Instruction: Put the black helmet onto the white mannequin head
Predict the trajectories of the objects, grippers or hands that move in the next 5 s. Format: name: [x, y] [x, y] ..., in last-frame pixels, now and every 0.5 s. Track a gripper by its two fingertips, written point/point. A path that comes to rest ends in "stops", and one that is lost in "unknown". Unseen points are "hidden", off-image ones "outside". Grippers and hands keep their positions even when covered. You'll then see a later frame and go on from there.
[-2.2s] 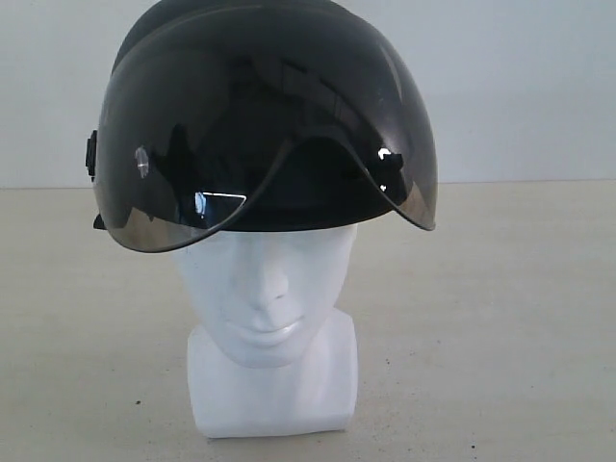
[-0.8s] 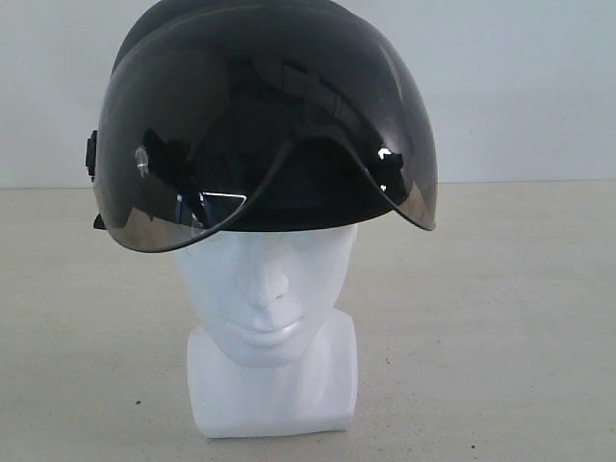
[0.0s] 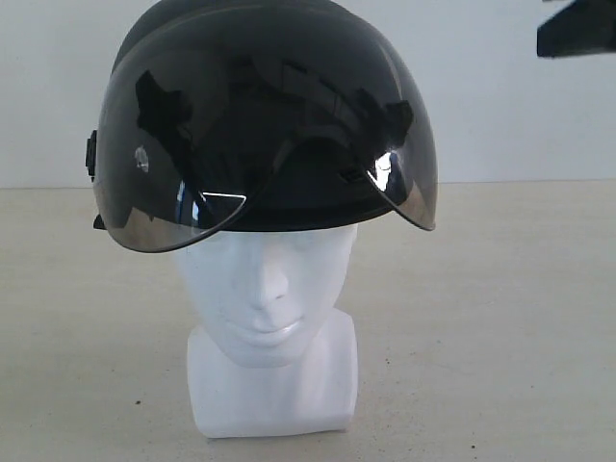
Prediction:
black helmet with tinted visor: [264, 121] [264, 121] [264, 121] [264, 121] [263, 122] [261, 124] [257, 129] [251, 138] [255, 140] [259, 145] [260, 158]
left gripper: outside outside outside [92, 1]/[87, 9] [93, 1]/[87, 9] [93, 2]/[87, 10] [93, 2]/[88, 11] [128, 19]/[122, 31] [134, 34]/[128, 47] [136, 50]/[129, 64] [135, 70]/[130, 84]
right gripper: [541, 0]/[538, 43] outside outside [360, 0]/[366, 3] [350, 2]/[357, 8] [338, 5]/[347, 14] [321, 8]/[332, 20] [294, 13]/[304, 26] [294, 16]/[305, 29] [292, 22]/[303, 37] [280, 50]/[291, 65]

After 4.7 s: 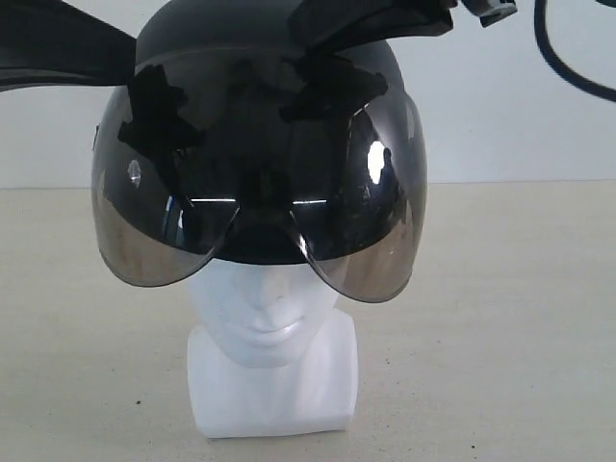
black helmet with tinted visor: [260, 147] [260, 165] [259, 172] [256, 175] [254, 178] [255, 178] [257, 178] [255, 175] stops
left gripper: [135, 57]/[129, 70] [136, 79]/[130, 93] [141, 106]/[136, 118] [118, 96]/[113, 109] [96, 93]/[91, 106] [75, 107]/[81, 126] [51, 89]/[102, 149] [58, 103]/[100, 158] [36, 84]/[91, 142] [8, 67]/[64, 130] outside
right gripper: [291, 26]/[302, 41] [272, 65]/[283, 81] [249, 120]/[260, 141] [294, 107]/[303, 124] [346, 99]/[360, 121] [407, 102]/[444, 156] [381, 72]/[416, 135] [378, 50]/[408, 115] [373, 43]/[402, 110] [408, 28]/[426, 100] [502, 19]/[492, 109]

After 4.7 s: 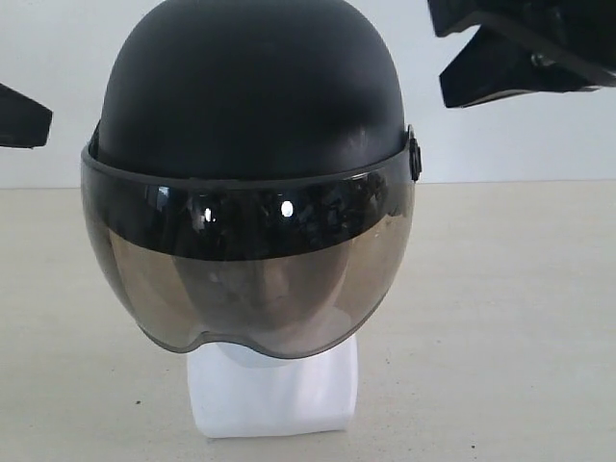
right gripper: [433, 16]/[444, 92] [547, 21]/[524, 121] [614, 24]/[572, 138] [614, 24]/[572, 138] [614, 24]/[572, 138] [614, 24]/[572, 137] [614, 22]/[570, 136] [614, 19]/[569, 133] [614, 19]/[569, 133] [614, 19]/[569, 133] [614, 15]/[576, 117]

